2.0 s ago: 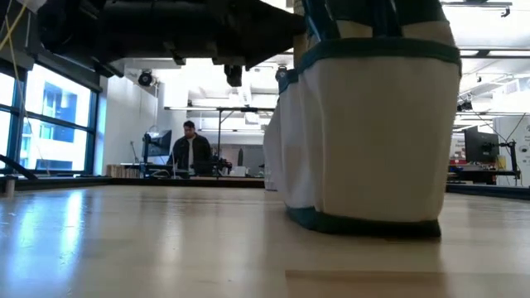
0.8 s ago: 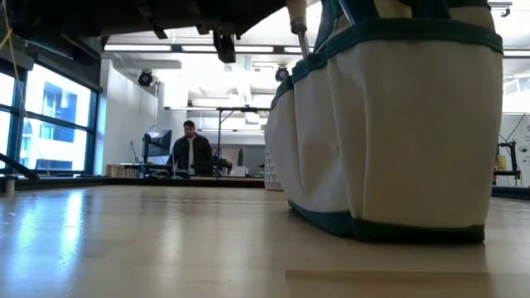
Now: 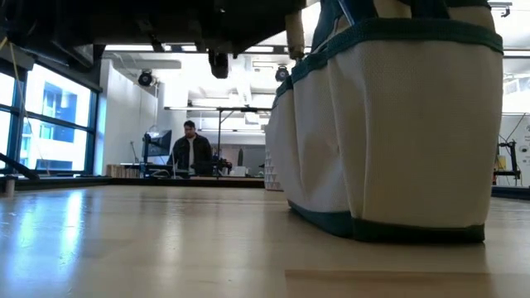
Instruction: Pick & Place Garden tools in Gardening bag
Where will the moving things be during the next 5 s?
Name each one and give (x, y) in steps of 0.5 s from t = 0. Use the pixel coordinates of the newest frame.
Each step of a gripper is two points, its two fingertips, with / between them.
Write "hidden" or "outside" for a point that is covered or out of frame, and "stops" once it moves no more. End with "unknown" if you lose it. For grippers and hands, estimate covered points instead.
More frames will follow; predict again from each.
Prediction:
canvas gardening bag with green trim: (386, 112) (407, 112) (402, 113) (395, 114) (393, 114) (398, 114) stops
wooden-handled garden tool: (299, 63) (314, 70) (303, 73) hidden hidden (304, 86) (302, 88) (299, 99) stops
robot's left gripper: (297, 13)/(299, 4) (314, 22)/(318, 14) (308, 46)/(312, 40) (308, 58)/(312, 52) (314, 69)/(319, 63) (311, 70)/(327, 46) (304, 35)/(322, 4) (281, 9)/outside outside outside (133, 47)/(133, 47)

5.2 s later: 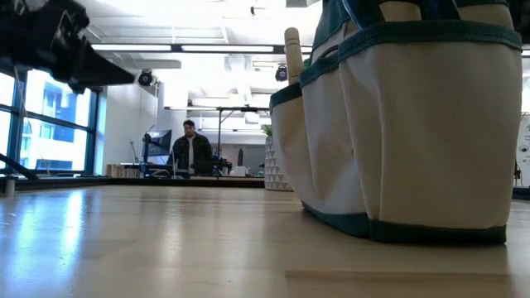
robot's left gripper: (133, 72)/(133, 72) (128, 99)/(128, 99) (129, 78)/(129, 78) (123, 73)/(123, 73) (95, 49)/(95, 49) (91, 51)/(91, 51) (95, 49)/(95, 49) (97, 49)/(97, 49) (107, 61)/(107, 61) (109, 57)/(109, 57) (113, 58)/(113, 58)
robot's right gripper: (425, 12)/(425, 12) (408, 66)/(408, 66) (410, 68)/(410, 68) (415, 62)/(415, 62) stops

